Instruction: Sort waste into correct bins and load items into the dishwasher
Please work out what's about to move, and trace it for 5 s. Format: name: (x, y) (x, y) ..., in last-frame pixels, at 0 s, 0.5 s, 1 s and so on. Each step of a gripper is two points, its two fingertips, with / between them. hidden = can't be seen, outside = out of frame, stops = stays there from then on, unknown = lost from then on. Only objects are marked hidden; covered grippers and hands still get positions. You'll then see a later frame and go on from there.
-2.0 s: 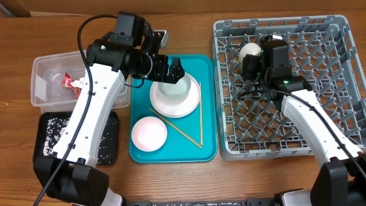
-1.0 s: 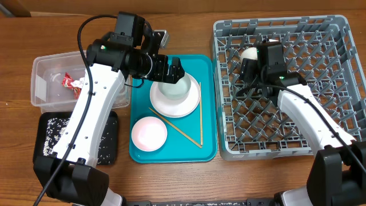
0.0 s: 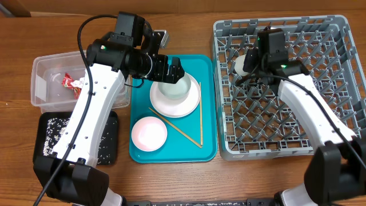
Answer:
pale grey bowl: (174, 84) (174, 84) (174, 84) (174, 84) (174, 84) hidden (178, 84) (188, 82) (212, 76) (245, 78) (252, 79)
robot's left gripper: (157, 71)/(183, 73) (157, 71)/(183, 73) (157, 71)/(183, 73) (105, 52)/(130, 43) (87, 56)/(112, 44) stops
robot's right gripper: (254, 59)/(257, 59) (243, 59)/(246, 59) (241, 58)/(251, 59) (197, 78)/(212, 73) (157, 94)/(172, 82) (160, 99)/(169, 92) (169, 100)/(172, 97) (171, 89)/(171, 89) (204, 83)/(204, 83) (247, 73)/(247, 73) (254, 73)/(254, 73)

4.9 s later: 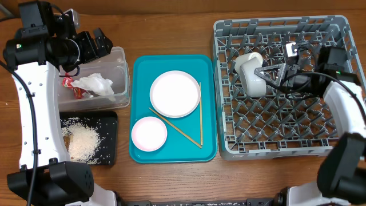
pale grey bowl: (252, 79) (249, 80) (249, 80) (256, 84) stops
robot's right gripper: (255, 72)/(255, 72) (253, 74)/(253, 74) (253, 74)/(253, 75) (264, 73)/(265, 74) (280, 76)/(283, 80) (279, 76)/(283, 79) (219, 81)/(225, 81) (184, 117)/(191, 112) (186, 125)/(193, 120) (178, 134)/(185, 126) (181, 134)/(185, 128)

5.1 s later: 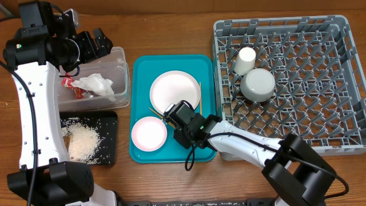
wooden chopstick: (176, 128) (176, 128) (177, 128) (164, 117) (195, 85) (220, 70) (227, 73) (230, 81) stops
robot's right gripper: (180, 133)/(184, 128) (181, 135)/(185, 130) (183, 133)/(183, 133) (172, 122)/(172, 122) (199, 89)/(199, 89) (227, 75)/(227, 75) (229, 75)/(232, 75) (216, 77)/(229, 79) (183, 94)/(206, 99) (185, 108)/(196, 109) (197, 113)/(202, 113)

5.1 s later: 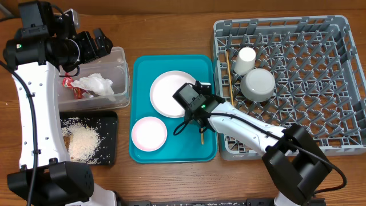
wooden chopstick: (201, 113) (201, 113) (200, 113) (203, 106) (217, 84) (228, 67) (225, 74) (223, 82) stops
robot's right gripper: (197, 113)/(203, 113) (198, 114)/(204, 114) (199, 115)/(204, 115) (202, 116)/(203, 116) (205, 85)/(205, 85) (232, 69)/(232, 69) (221, 74)/(232, 71) (210, 72)/(222, 70) (178, 83)/(192, 80) (187, 83)/(202, 79) (191, 87)/(201, 84)

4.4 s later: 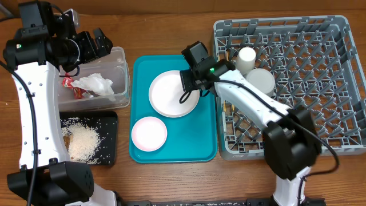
large pale pink plate: (174, 94) (173, 94) (173, 94) (170, 94) (199, 51) (278, 29) (311, 29) (288, 41) (282, 42) (280, 44) (280, 45)
robot's right gripper: (186, 82)/(201, 78) (191, 86)/(201, 84) (190, 89)/(198, 87) (194, 89)/(194, 89) (222, 46)/(222, 46) (325, 28)/(325, 28) (323, 35)/(324, 35) (297, 39)/(297, 39) (292, 38)/(293, 38) (285, 39)/(290, 38) (279, 40)/(297, 36)

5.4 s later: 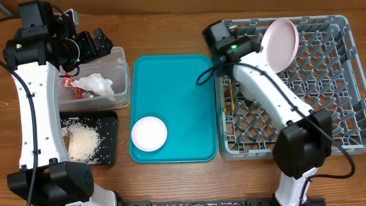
small pink bowl: (149, 134) (149, 134) (149, 134) (149, 134) (173, 115) (182, 108) hidden hidden hidden hidden (191, 113)
robot's right gripper: (224, 69)/(239, 64) (154, 117)/(166, 108) (143, 139)/(153, 130) (162, 128)/(163, 127) (185, 111)/(186, 110) (181, 100)/(187, 98) (165, 117)/(175, 113) (170, 119)/(178, 115) (173, 121)/(180, 118) (174, 121)/(179, 119) (180, 121)/(180, 121)

